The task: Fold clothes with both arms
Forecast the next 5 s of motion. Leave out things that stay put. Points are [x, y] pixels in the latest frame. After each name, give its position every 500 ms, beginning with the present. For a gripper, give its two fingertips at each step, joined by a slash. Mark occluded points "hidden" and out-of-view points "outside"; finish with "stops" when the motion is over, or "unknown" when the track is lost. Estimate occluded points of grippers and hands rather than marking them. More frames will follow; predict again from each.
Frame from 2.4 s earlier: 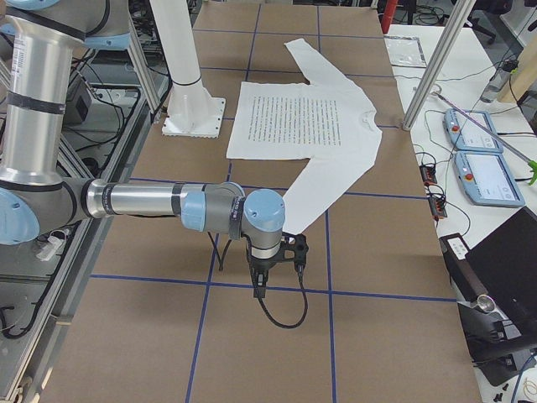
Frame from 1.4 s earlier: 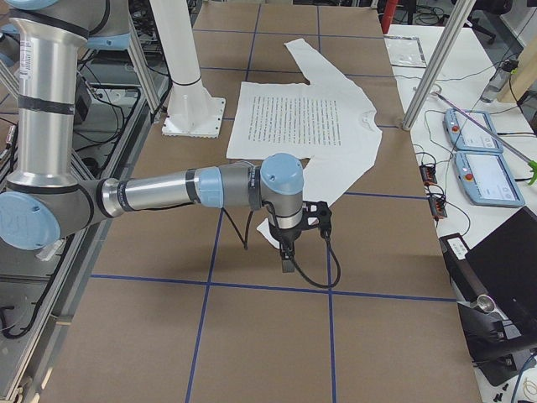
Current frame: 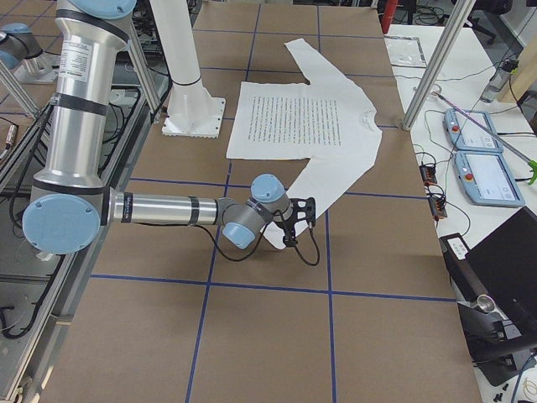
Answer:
white long-sleeve printed shirt: [312, 132] [312, 132] [312, 132] [312, 132] [312, 132] [312, 131] [313, 129] [313, 126] [312, 122] [311, 119] [310, 116]
robot's right gripper: [296, 222]/[295, 243] [288, 229]/[288, 246] [283, 232]/[282, 249] [280, 236]/[280, 250] [279, 239]/[278, 252] [280, 240]/[280, 243] [287, 224]/[287, 224] [308, 175]/[308, 175] [327, 126]/[327, 126] [341, 92]/[341, 92] [341, 69]/[341, 69]

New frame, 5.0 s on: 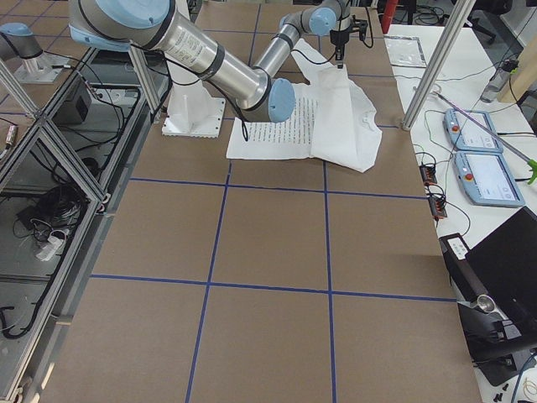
robot's left gripper: outside outside outside outside outside outside [314, 7]/[304, 14] [308, 23]/[297, 30] [297, 36]/[285, 41] [291, 39]/[279, 44] [289, 42]/[279, 45]
robot's right gripper: [340, 69]/[340, 69] [328, 69]/[328, 70] [328, 63]/[328, 63] [331, 50]/[329, 60] [349, 56]/[345, 69] [370, 97]/[371, 112] [359, 154]/[367, 174] [337, 197]/[347, 219] [332, 202]/[342, 225] [330, 204]/[340, 226] [328, 205]/[338, 228]

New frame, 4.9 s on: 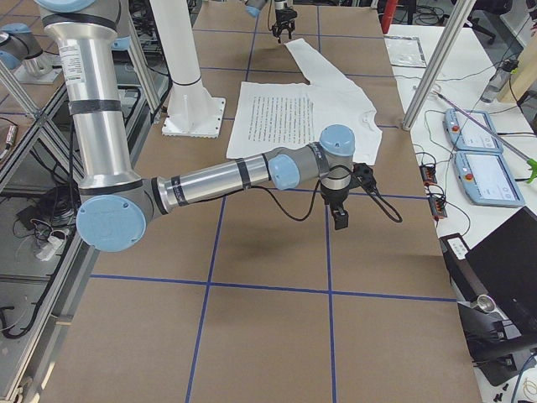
robot's left gripper: [290, 41]/[279, 45] [289, 44]/[281, 46] [289, 45]/[281, 47] [287, 46]/[283, 48] [290, 46]/[290, 46] [311, 40]/[310, 40] [334, 36]/[334, 37] [349, 46]/[349, 46] [341, 89]/[341, 89] [322, 115]/[322, 115] [308, 127]/[308, 127]

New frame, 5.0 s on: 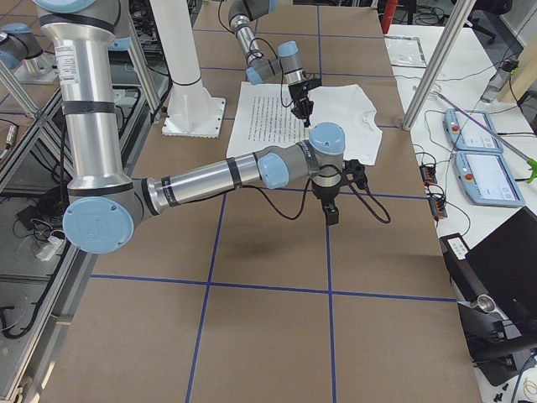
robot's left gripper: [308, 127]/[308, 127] [309, 122]/[301, 126] [319, 104]/[308, 107] [329, 81]/[318, 86] [336, 50]/[324, 56] [337, 38]/[324, 44] [331, 29]/[318, 35] [328, 27]/[314, 32] stops
robot's right gripper: [321, 199]/[329, 223] [321, 198]/[330, 222] [324, 193]/[334, 216] [329, 170]/[336, 193] [331, 147]/[335, 167] [333, 134]/[335, 150] [333, 122]/[333, 134] [330, 122]/[330, 132] [326, 131]/[326, 141] [324, 137]/[325, 146] [325, 132]/[326, 141]

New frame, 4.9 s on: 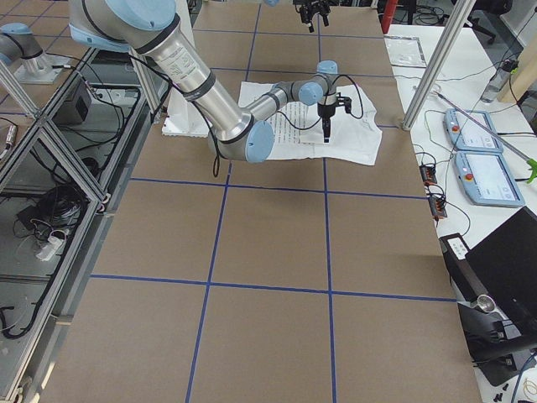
robot's left gripper: [326, 28]/[313, 34] [326, 28]/[312, 34] [326, 28]/[312, 33] [326, 28]/[312, 33] [326, 28]/[312, 33] [326, 28]/[312, 34] [325, 29]/[312, 35] [325, 30]/[312, 36] [325, 30]/[311, 36] [322, 30]/[310, 36] [306, 25]/[295, 30]
robot's right gripper: [325, 133]/[326, 143] [326, 130]/[326, 137] [323, 131]/[323, 136] [322, 134]/[322, 138] [322, 136]/[322, 139] [323, 137]/[323, 137] [321, 143]/[321, 143] [319, 148]/[319, 148] [322, 143]/[324, 150] [317, 130]/[320, 144] [289, 130]/[288, 147]

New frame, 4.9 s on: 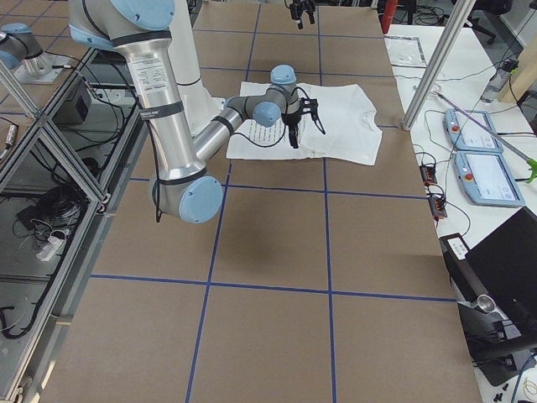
robot's left gripper: [312, 26]/[301, 31] [285, 35]/[277, 38] [261, 62]/[256, 66] [254, 78]/[250, 83] [252, 83]/[247, 87] [249, 84]/[245, 88] [247, 85]/[243, 89] [245, 88]/[245, 88] [244, 85]/[244, 85] [243, 78]/[243, 78] [243, 77]/[243, 77]
robot's right gripper: [297, 131]/[297, 148] [267, 126]/[264, 143] [255, 127]/[252, 144] [254, 127]/[251, 144] [254, 126]/[251, 144] [255, 127]/[251, 144] [255, 127]/[251, 144] [255, 127]/[251, 144] [254, 131]/[251, 149] [248, 138]/[243, 156] [240, 144]/[237, 156]

